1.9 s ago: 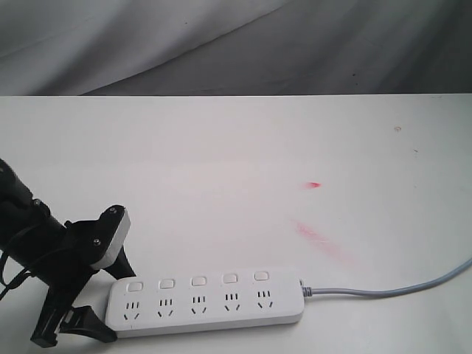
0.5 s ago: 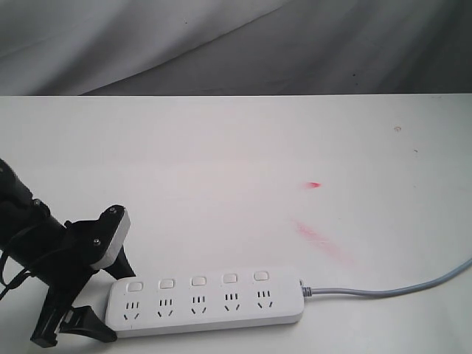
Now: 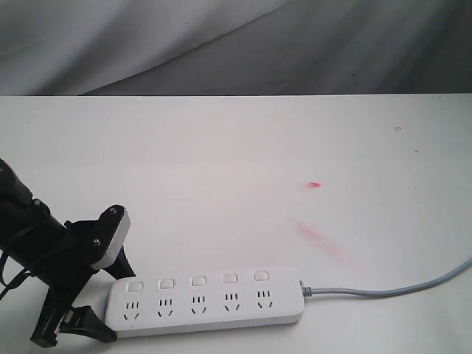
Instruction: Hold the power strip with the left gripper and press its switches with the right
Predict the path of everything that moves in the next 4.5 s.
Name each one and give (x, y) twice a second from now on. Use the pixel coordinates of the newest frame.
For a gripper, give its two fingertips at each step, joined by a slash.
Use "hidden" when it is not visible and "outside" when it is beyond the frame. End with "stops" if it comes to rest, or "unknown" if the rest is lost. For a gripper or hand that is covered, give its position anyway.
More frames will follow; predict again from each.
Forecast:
robot's left gripper: (130, 279)/(115, 330) (131, 273)/(110, 340) (118, 161)/(114, 233) outside outside outside outside outside outside outside

